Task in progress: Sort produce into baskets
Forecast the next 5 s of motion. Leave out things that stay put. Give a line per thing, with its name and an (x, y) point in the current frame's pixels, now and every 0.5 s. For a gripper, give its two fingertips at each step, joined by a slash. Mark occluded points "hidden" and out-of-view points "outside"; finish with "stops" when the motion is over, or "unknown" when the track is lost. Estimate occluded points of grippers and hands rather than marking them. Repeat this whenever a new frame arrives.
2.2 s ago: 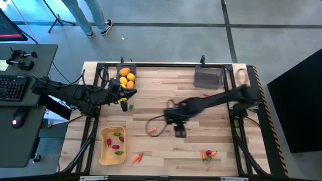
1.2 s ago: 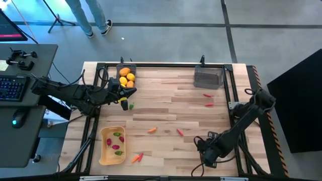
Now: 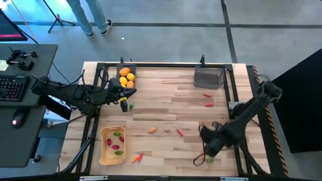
magenta pepper: hidden hidden (133, 138) (120, 138) (115, 138) stops
robot's left gripper: (136, 90)/(136, 90) (136, 90)/(136, 90) (136, 91)/(136, 91) (136, 91)/(136, 91) (136, 90)/(136, 90) (134, 90)/(134, 91) (127, 98)/(132, 102) (130, 102)/(135, 106) (131, 104)/(136, 107) (131, 106)/(135, 109) (133, 106)/(134, 106)
robot's right gripper: (206, 141)/(206, 140) (165, 135)/(165, 134) (131, 139)/(131, 139) (122, 139)/(122, 136) (127, 136)/(127, 127) (170, 127)/(171, 121) (180, 110)/(182, 106) stops

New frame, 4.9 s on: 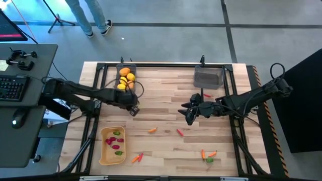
robot's left gripper: (132, 106)/(132, 106) (121, 132)/(121, 132) (111, 143)/(112, 148) (127, 118)/(128, 125) (133, 97)/(136, 102) (134, 94)/(137, 100) (134, 94)/(137, 100) (134, 94)/(137, 100) (130, 88)/(132, 94) (129, 86)/(131, 91) (129, 86)/(131, 91)
robot's right gripper: (179, 110)/(182, 106) (180, 110)/(183, 106) (180, 111)/(183, 106) (183, 109)/(186, 104) (202, 167)/(203, 162) (207, 166)/(208, 159) (210, 165)/(211, 158) (207, 167)/(208, 161) (200, 149)/(200, 148) (147, 127)/(147, 126) (120, 133)/(120, 132)

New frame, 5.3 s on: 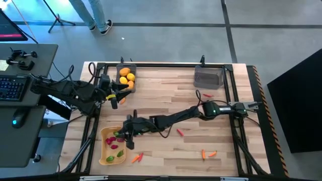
red chili pepper: (180, 132) (180, 132) (180, 132) (180, 132) hidden hidden hidden (190, 130) hidden hidden hidden
robot's left gripper: (129, 86)/(131, 91) (129, 86)/(131, 91) (129, 87)/(131, 92) (136, 106)/(139, 110) (141, 105)/(144, 110) (141, 106)/(144, 112) (141, 106)/(144, 112) (141, 107)/(144, 112) (141, 105)/(144, 110) (142, 105)/(145, 110) (147, 106)/(149, 111)
robot's right gripper: (116, 136)/(116, 134) (121, 129)/(122, 122) (154, 130)/(153, 125) (169, 131)/(168, 127) (178, 136)/(180, 131) (178, 135)/(181, 131) (180, 125)/(182, 122) (191, 133)/(194, 127) (189, 133)/(190, 128) (189, 132)/(189, 131) (194, 92)/(194, 92)

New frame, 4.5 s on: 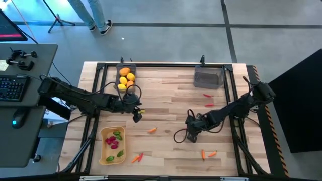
small orange carrot: (152, 130) (152, 130) (152, 130) (152, 130) (152, 130) (152, 130) (151, 131) (153, 128) hidden (209, 83) hidden
robot's left gripper: (142, 105)/(145, 110) (147, 106)/(149, 111) (151, 90)/(153, 94) (148, 92)/(151, 96) (142, 89)/(145, 94) (141, 90)/(143, 95) (140, 90)/(143, 95) (140, 90)/(142, 95) (138, 89)/(141, 94) (141, 83)/(145, 86) (141, 83)/(146, 86)
robot's right gripper: (189, 132)/(189, 131) (194, 92)/(194, 92) (206, 74)/(207, 74) (194, 73)/(198, 71) (172, 113)/(172, 106) (157, 128)/(156, 121) (155, 133)/(153, 127) (156, 127)/(156, 126) (193, 102)/(193, 102) (210, 81)/(210, 81) (204, 77)/(208, 76)

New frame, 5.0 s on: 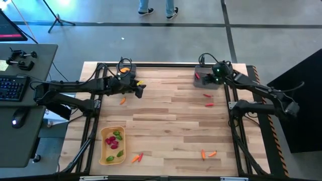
red chili pepper: (209, 105) (209, 105) (209, 105) (209, 105) hidden hidden hidden (209, 81) hidden hidden hidden
robot's left gripper: (141, 83)/(146, 86) (141, 84)/(145, 88) (141, 85)/(144, 90) (141, 85)/(144, 90) (141, 85)/(144, 90) (140, 85)/(143, 90) (140, 86)/(144, 90) (132, 89)/(136, 93) (117, 99)/(119, 100) (119, 102)/(119, 102) (121, 100)/(121, 100)
robot's right gripper: (204, 77)/(208, 76) (205, 87)/(211, 87) (209, 98)/(214, 102) (208, 102)/(212, 106) (208, 105)/(209, 106) (200, 80)/(200, 80) (208, 73)/(212, 73) (183, 73)/(188, 73) (172, 87)/(176, 86) (173, 83)/(177, 82) (173, 83)/(177, 82)

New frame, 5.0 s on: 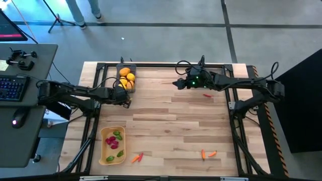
small orange carrot: hidden hidden (160, 108) (160, 108) (160, 109) (163, 108) hidden (201, 82) (207, 81) hidden hidden
robot's left gripper: (121, 100)/(121, 100) (135, 102)/(135, 102) (152, 98)/(152, 98) (132, 84)/(132, 84) (133, 85)/(133, 85) (134, 83)/(134, 83) (133, 82)/(133, 82) (133, 81)/(133, 81) (134, 82)/(134, 82) stops
robot's right gripper: (173, 83)/(177, 82) (173, 84)/(177, 83) (176, 88)/(178, 86) (168, 109)/(168, 102) (162, 111)/(160, 105) (163, 109)/(163, 108) (182, 95)/(182, 94) (204, 82)/(204, 82) (206, 76)/(211, 77) (187, 87)/(190, 84) (174, 137)/(171, 130)

